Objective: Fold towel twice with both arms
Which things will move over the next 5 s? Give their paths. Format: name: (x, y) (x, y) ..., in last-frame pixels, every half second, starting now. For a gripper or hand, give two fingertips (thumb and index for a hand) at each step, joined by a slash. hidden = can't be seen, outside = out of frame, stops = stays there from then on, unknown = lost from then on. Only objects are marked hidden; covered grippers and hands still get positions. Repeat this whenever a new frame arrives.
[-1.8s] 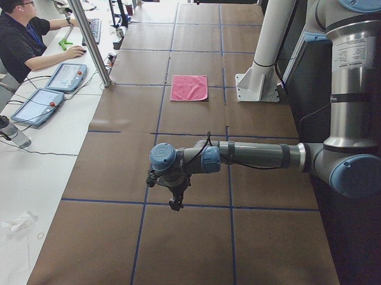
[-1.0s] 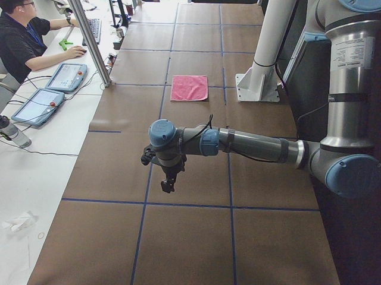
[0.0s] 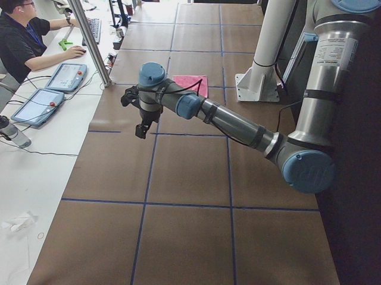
robot's left gripper: (143, 138)/(155, 123) (161, 121)/(168, 107) (184, 106)/(186, 93) (199, 100)/(198, 90) (201, 100)/(199, 93) (204, 101)/(202, 94) (207, 100)/(206, 96) (207, 98)/(207, 98) stops
robot's right gripper: outside (185, 9)/(183, 5) (188, 27)/(189, 23) (194, 48)/(197, 44) (201, 59)/(204, 55) (202, 63)/(205, 59) (202, 63)/(205, 60) (203, 64)/(206, 61) (204, 69)/(207, 65) (204, 73)/(207, 70) (204, 75)/(206, 72)

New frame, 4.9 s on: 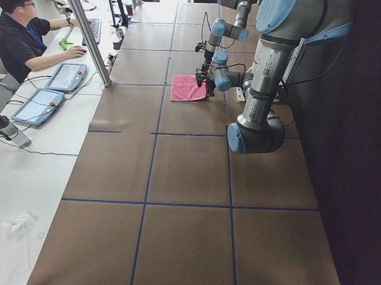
pink and grey towel: (189, 88) (189, 88) (189, 88) (190, 87) (193, 84) (196, 81) (194, 83) (192, 85) stops
hand on the right: (80, 48)/(86, 50) (80, 48)/(86, 50) (80, 48)/(86, 50) (80, 48)/(86, 50) (80, 48)/(86, 50) (80, 48)/(86, 50) (81, 42)/(87, 43) (82, 37)/(88, 37) (82, 34)/(89, 34) (82, 34)/(89, 34) (81, 42)/(87, 43)
robot's left gripper: (207, 97)/(207, 97) (207, 97)/(207, 97) (207, 96)/(207, 96) (207, 96)/(207, 96) (209, 92)/(208, 92) (213, 83)/(213, 83) (209, 86)/(209, 86) (199, 90)/(199, 90) (194, 92)/(194, 92) (188, 94)/(188, 94) (176, 98)/(175, 91)
robot's right gripper: (204, 75)/(206, 71) (205, 77)/(207, 74) (205, 78)/(207, 75) (205, 76)/(205, 76) (205, 70)/(205, 70) (208, 61)/(208, 61) (207, 64)/(207, 64) (197, 66)/(197, 66) (190, 69)/(190, 69) (183, 72)/(184, 70) (172, 69)/(178, 64)

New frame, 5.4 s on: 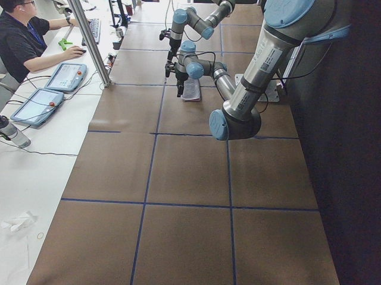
pink and grey towel: (191, 88) (191, 88) (191, 88) (191, 88) (191, 88) (191, 87) (190, 85) (189, 83) (188, 80) stops
robot's left gripper: (178, 97)/(178, 87) (188, 100)/(187, 90) (197, 100)/(195, 93) (199, 101)/(197, 95) (199, 100)/(198, 97) (199, 98)/(199, 98) (199, 89)/(199, 89) (195, 77)/(195, 77) (191, 71)/(191, 71) (189, 70)/(189, 70) (187, 69)/(186, 63)
robot's right gripper: (171, 65)/(175, 58) (172, 50)/(174, 44) (174, 42)/(175, 36) (175, 41)/(176, 35) (175, 41)/(176, 35) stops

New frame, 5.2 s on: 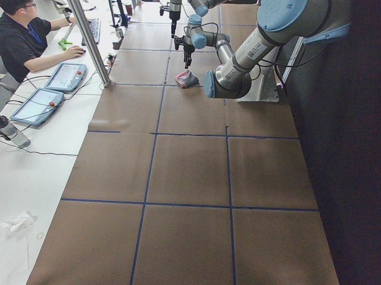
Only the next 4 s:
robot's left gripper: (185, 68)/(184, 60) (179, 79)/(181, 70) (167, 105)/(174, 94) (153, 148)/(164, 134) (166, 189)/(175, 170) (182, 208)/(187, 187) (182, 209)/(187, 188) (184, 210)/(188, 189) (187, 212)/(191, 190)
robot's right gripper: (174, 37)/(175, 31) (174, 28)/(174, 22) (182, 13)/(180, 8) (193, 4)/outside (200, 4)/outside stops

